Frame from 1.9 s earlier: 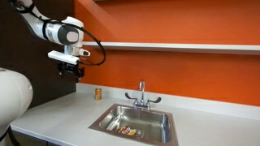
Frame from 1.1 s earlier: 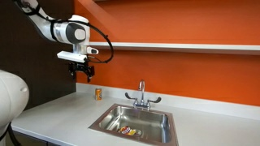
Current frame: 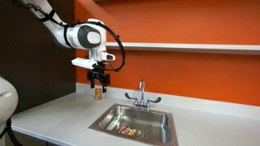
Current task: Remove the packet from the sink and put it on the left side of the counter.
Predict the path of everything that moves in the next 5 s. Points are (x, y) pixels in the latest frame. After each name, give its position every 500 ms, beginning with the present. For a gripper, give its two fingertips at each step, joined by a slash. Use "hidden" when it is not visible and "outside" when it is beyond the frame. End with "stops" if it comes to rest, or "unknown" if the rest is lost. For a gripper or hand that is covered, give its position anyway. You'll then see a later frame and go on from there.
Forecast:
gripper: (105, 92)/(93, 88) (108, 103)/(97, 98) (114, 115)/(104, 109) (119, 120)/(109, 115) (123, 124)/(114, 118) (128, 126)/(118, 121) (130, 130)/(121, 124) (131, 133)/(122, 127) (131, 134)/(122, 128) (131, 134)/(123, 129) (130, 131)/(126, 129)

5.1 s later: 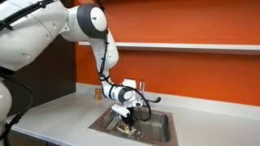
snack packet: (126, 129) (127, 128) (125, 124) (122, 115) (116, 108) (103, 102) (92, 103) (81, 107) (71, 111) stops
gripper: (130, 130)/(126, 129) (129, 128)/(128, 128) (128, 125)/(127, 124) (126, 115)/(124, 114) (121, 107)/(120, 106) (110, 102)/(108, 101) (88, 99)/(86, 99) (74, 104)/(71, 104) (73, 110)/(70, 110) (76, 111)/(68, 110) (79, 106)/(66, 104)

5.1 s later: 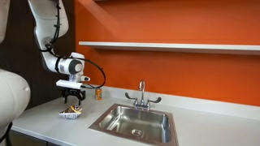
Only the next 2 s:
gripper: (80, 105)/(67, 103) (81, 95)/(68, 94) (82, 89)/(70, 87) (86, 86)/(74, 84) (87, 86)/(75, 83)

